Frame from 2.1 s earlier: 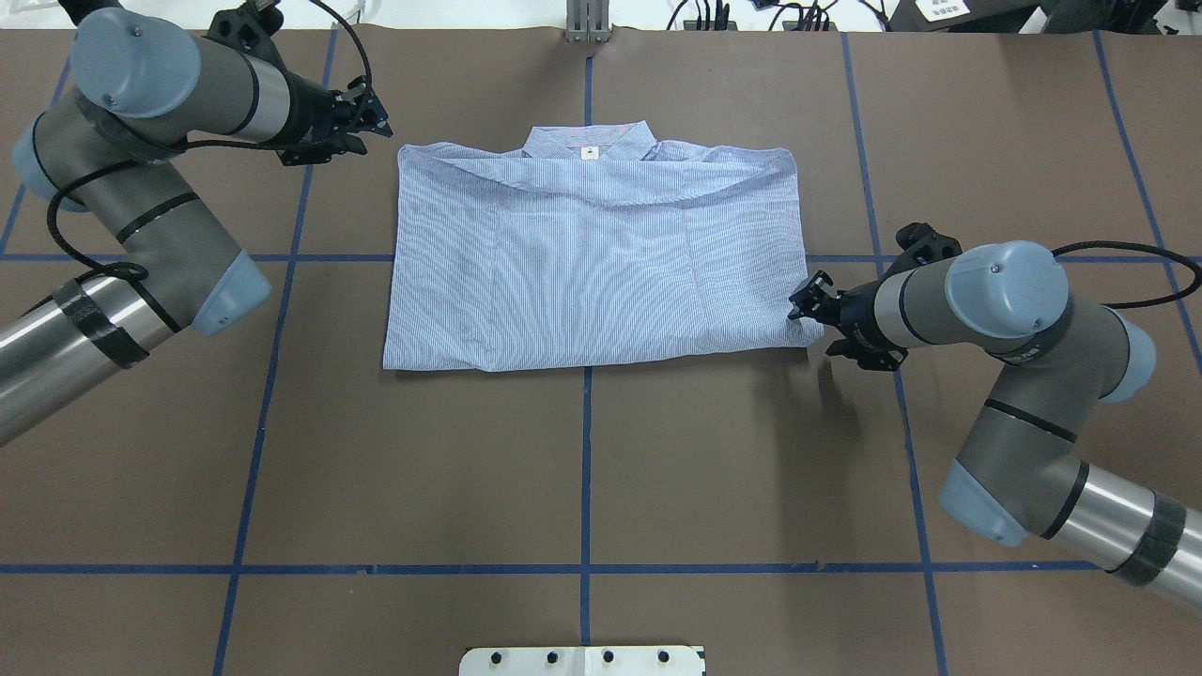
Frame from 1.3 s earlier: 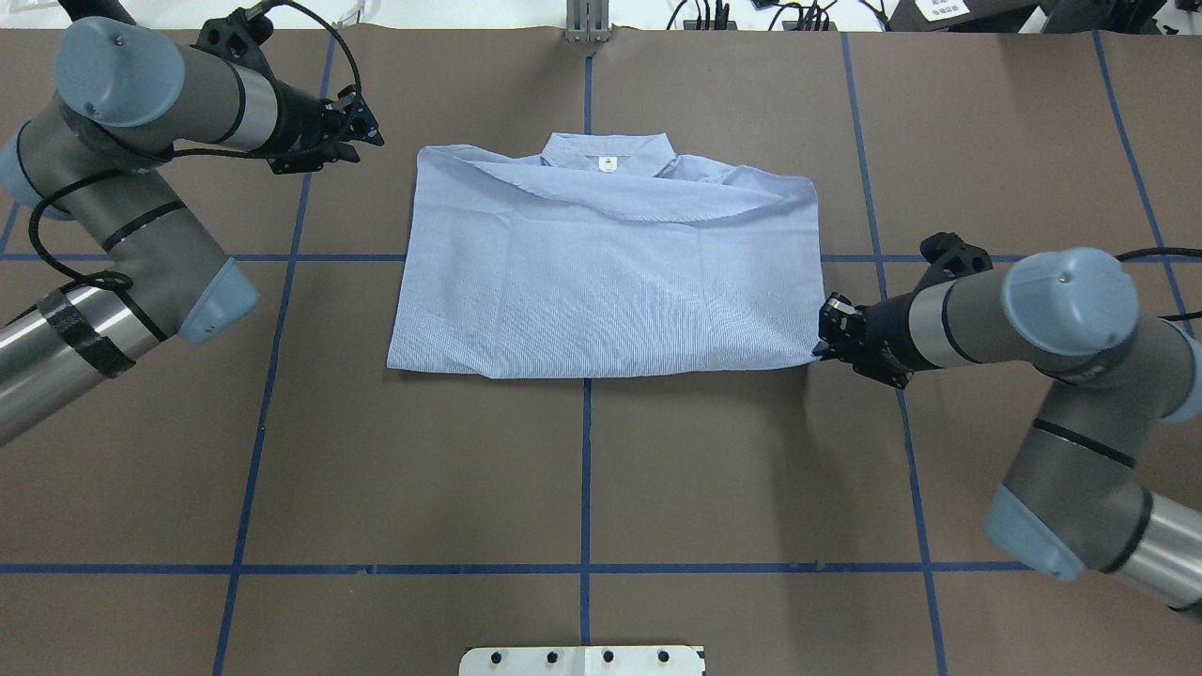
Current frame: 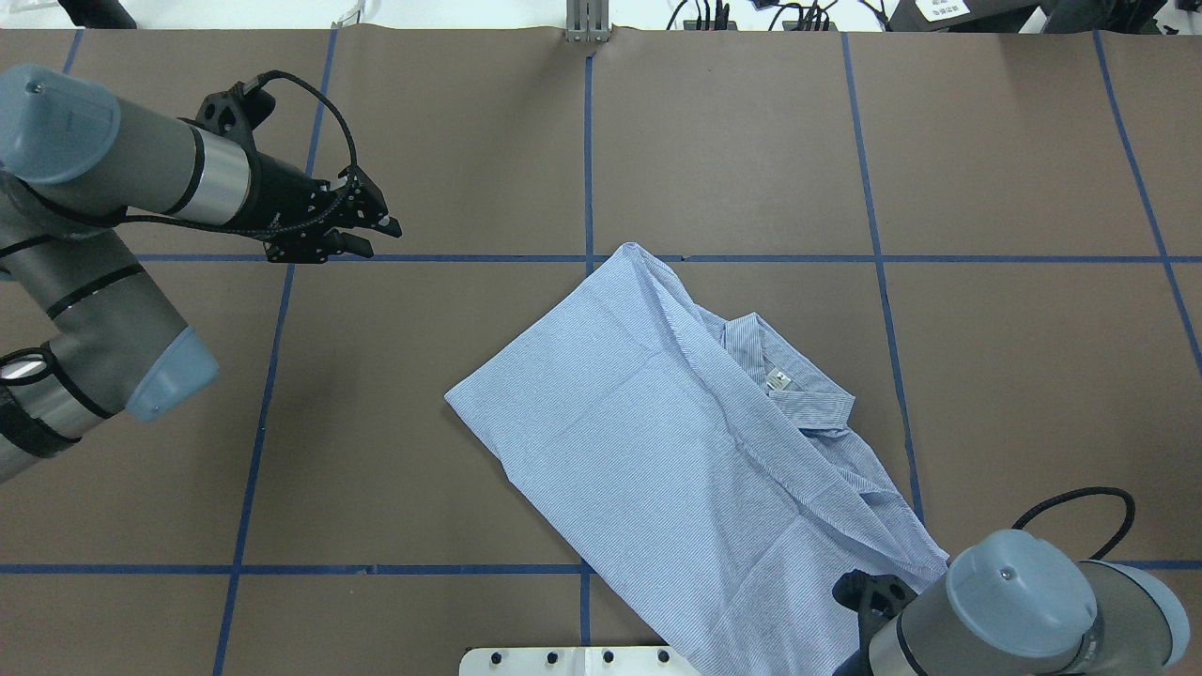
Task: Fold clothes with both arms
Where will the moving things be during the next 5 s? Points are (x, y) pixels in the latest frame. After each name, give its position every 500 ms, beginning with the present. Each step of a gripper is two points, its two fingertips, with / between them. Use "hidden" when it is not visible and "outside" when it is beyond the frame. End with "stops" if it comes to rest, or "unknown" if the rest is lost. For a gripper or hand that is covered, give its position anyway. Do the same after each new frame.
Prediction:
light blue striped shirt: (697, 479) (697, 479) (697, 479) (697, 479) (676, 452) (651, 421) (626, 389) (601, 357) stops
robot's left gripper: (375, 254)/(401, 235) (425, 363)/(454, 342) (448, 410)/(478, 388) (454, 410)/(476, 393) (458, 356)/(458, 356) (466, 215)/(466, 215) (475, 154)/(476, 154) (420, 178)/(450, 156) (401, 182)/(432, 159) stops
robot's right gripper: outside (776, 518)/(843, 568) (778, 403)/(836, 457) (773, 392)/(830, 446) (774, 392)/(831, 446) (776, 391)/(832, 444) (744, 374)/(799, 427) (667, 395)/(725, 437) (623, 457)/(692, 457) (642, 480)/(687, 464) (661, 490)/(692, 477)

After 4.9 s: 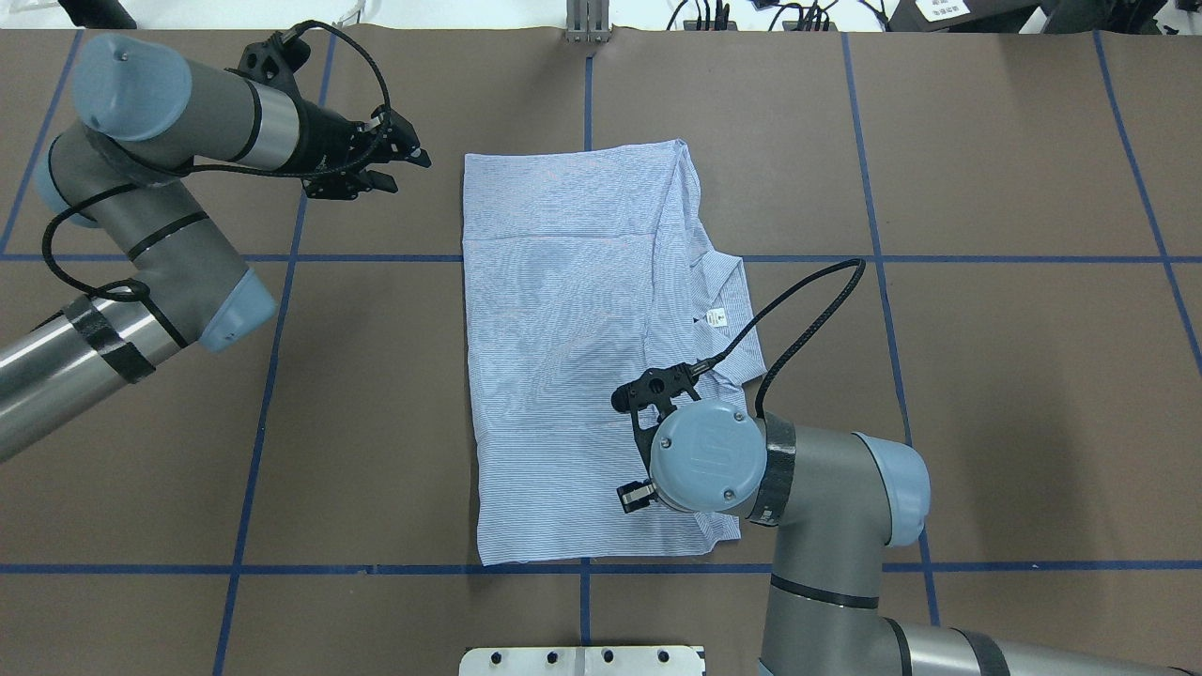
robot's right gripper: (657, 490)/(692, 476) (679, 484)/(679, 484) (699, 477)/(700, 477) (749, 493)/(749, 493) (750, 507)/(764, 503) (701, 504)/(771, 510) (692, 495)/(755, 534) (703, 494)/(752, 538) (706, 496)/(751, 538) (709, 498)/(750, 536) (720, 507)/(739, 525)

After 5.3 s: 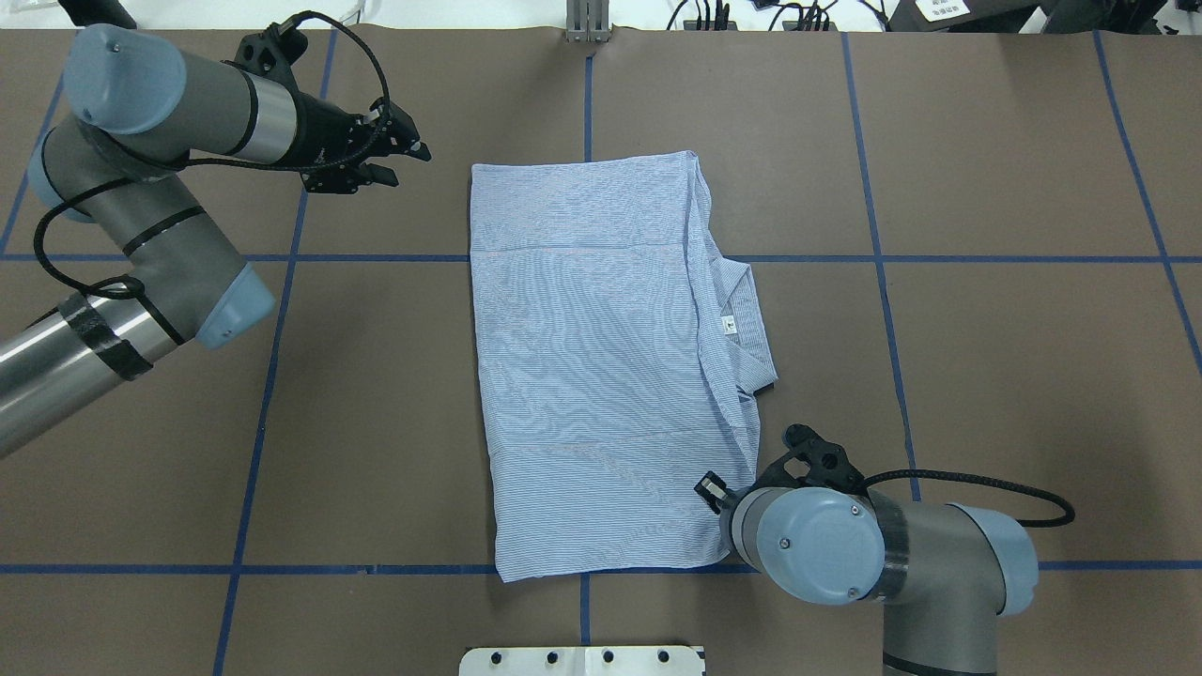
robot's right gripper: (725, 512)/(733, 519) (723, 513)/(723, 513) (727, 512)/(727, 513) (726, 504)/(741, 517) (720, 493)/(755, 526) (722, 490)/(756, 521) (723, 490)/(756, 520) (724, 490)/(759, 522) (723, 491)/(756, 521) (735, 505)/(736, 506) (729, 500)/(730, 501)

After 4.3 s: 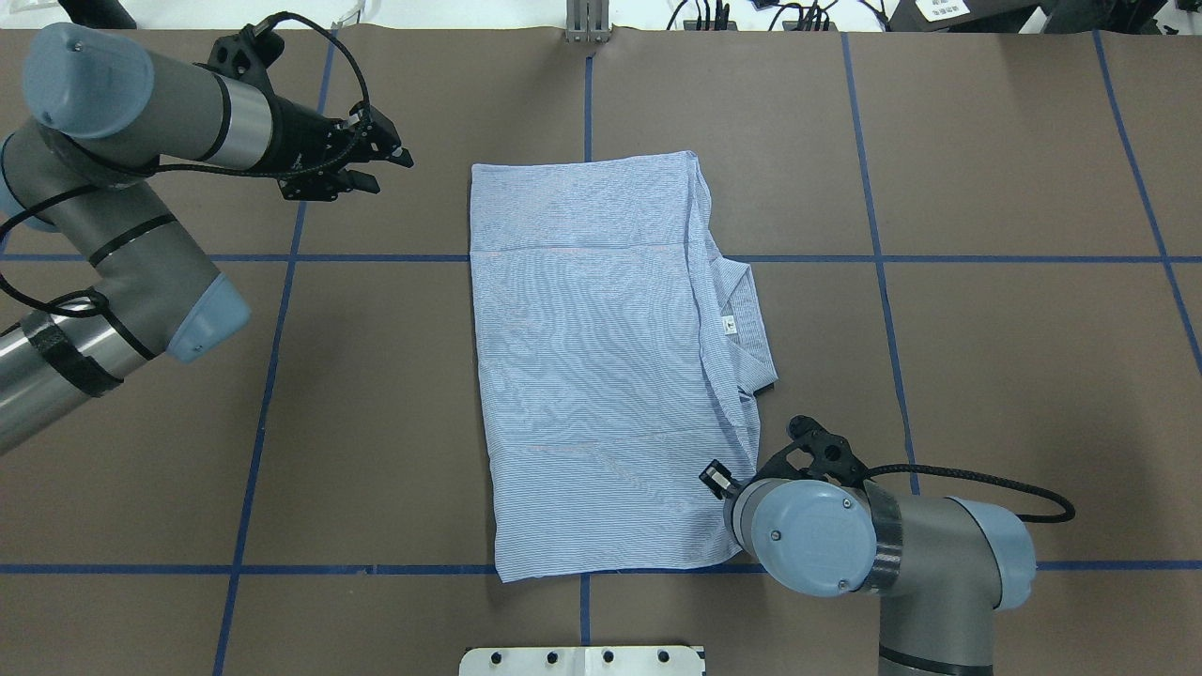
light blue striped shirt: (612, 366) (612, 366) (612, 366) (612, 369) (612, 370) (612, 370) (612, 370) (612, 370) (612, 370) (615, 364) (615, 333)
robot's left gripper: (379, 185)/(410, 161) (378, 185)/(409, 161) (371, 191)/(402, 167) (404, 244)/(432, 214) (434, 412)/(463, 381) (465, 528)/(496, 498) (481, 576)/(514, 547) (490, 588)/(518, 564) (511, 567)/(512, 566) (523, 552)/(523, 552) (519, 431)/(520, 430)
robot's right gripper: (728, 496)/(747, 514) (732, 503)/(732, 504) (731, 499)/(732, 499) (740, 508)/(741, 508) (741, 512)/(742, 512) (740, 512)/(740, 513) (739, 513)/(740, 514) (740, 513)/(741, 514) (742, 513)/(743, 514) (745, 505)/(746, 506) (766, 441)/(767, 441)

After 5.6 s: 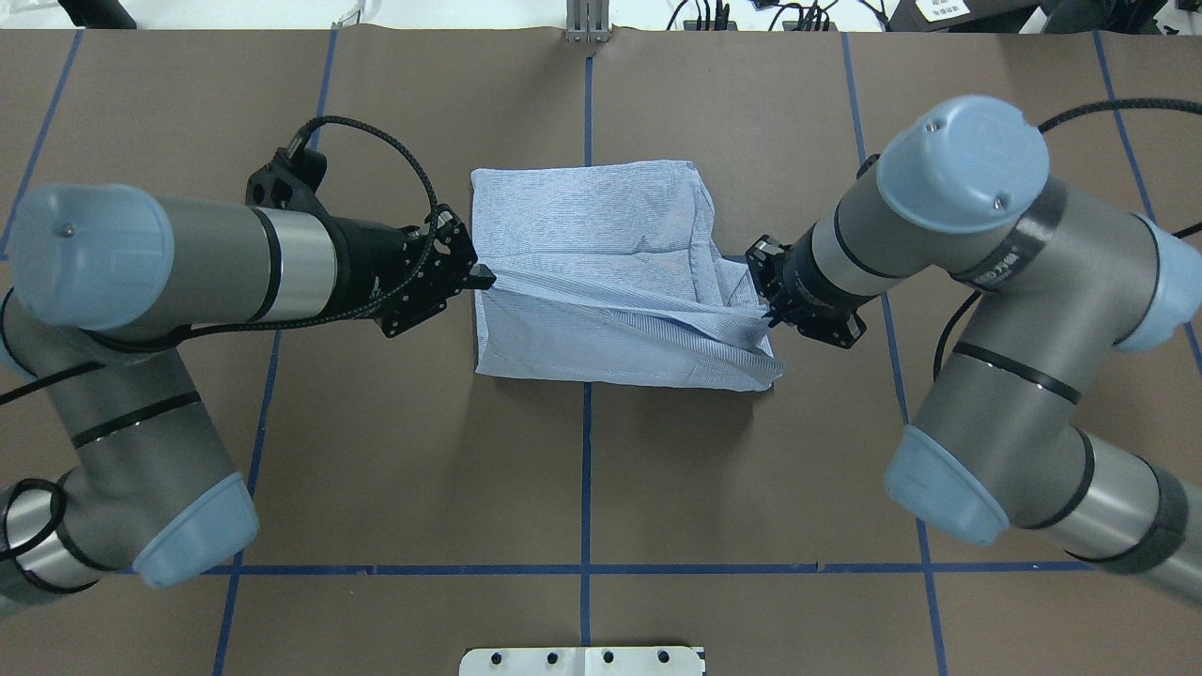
light blue striped shirt: (612, 278) (614, 266) (614, 252) (610, 240) (607, 235) stops
robot's left gripper: (488, 276)/(489, 275) (472, 200)/(472, 199) (476, 168)/(477, 167) (470, 160)/(470, 159) (457, 160)/(458, 160) (440, 162)/(449, 150) (415, 145)/(441, 113) (372, 140)/(400, 111) (323, 148)/(352, 121) (307, 153)/(336, 126) (277, 163)/(305, 133)
robot's right gripper: (770, 317)/(771, 317) (746, 230)/(747, 231) (738, 176)/(739, 177) (710, 152)/(711, 152) (683, 138)/(684, 139) (659, 123)/(680, 136) (626, 91)/(678, 127) (592, 162)/(646, 197) (582, 200)/(634, 202) (592, 241)/(633, 222) (602, 267)/(627, 244)

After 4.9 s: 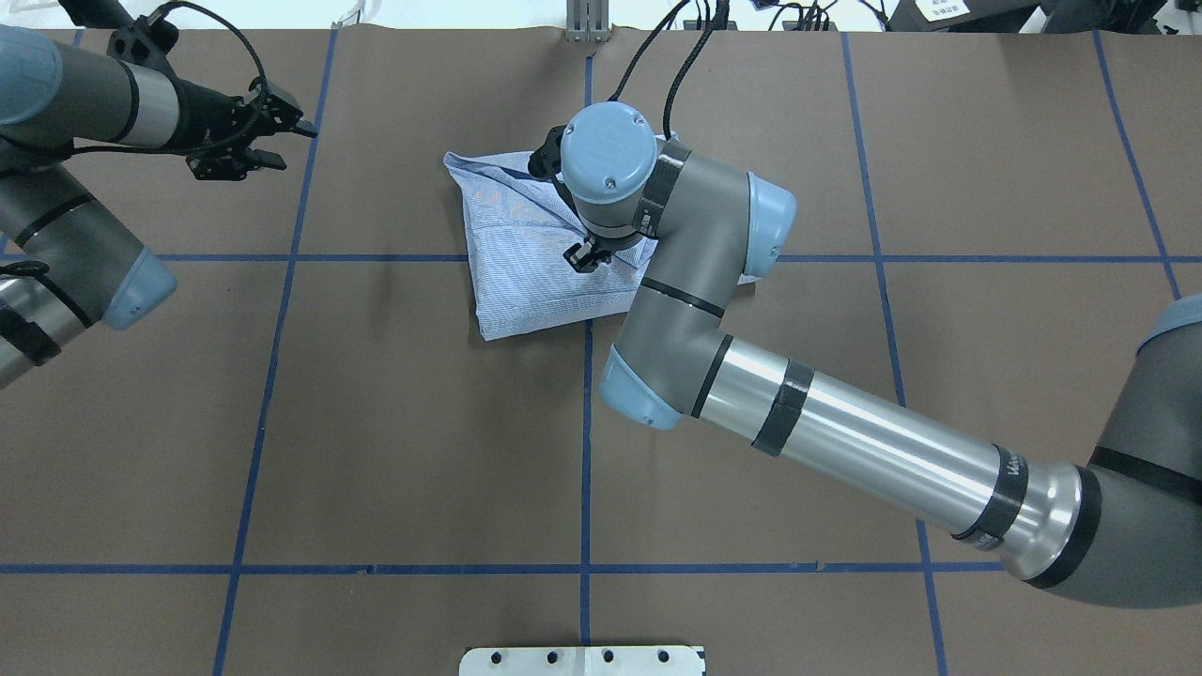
robot's left gripper: (285, 161)/(314, 132) (263, 165)/(291, 135) (263, 166)/(290, 135) (262, 166)/(290, 136) (261, 167)/(289, 136) (261, 166)/(288, 136) (258, 169)/(286, 138) (254, 172)/(282, 142) (252, 175)/(280, 146) (225, 180)/(256, 159) (142, 185)/(176, 181)
robot's right gripper: (604, 259)/(633, 235) (602, 274)/(620, 253) (610, 258)/(622, 244) (621, 243)/(621, 243) (633, 181)/(633, 181) (652, 137)/(653, 137) (653, 121)/(653, 121) (657, 120)/(662, 114) (671, 104)/(707, 64) (722, 96)/(777, 58) (820, 124)/(886, 107)

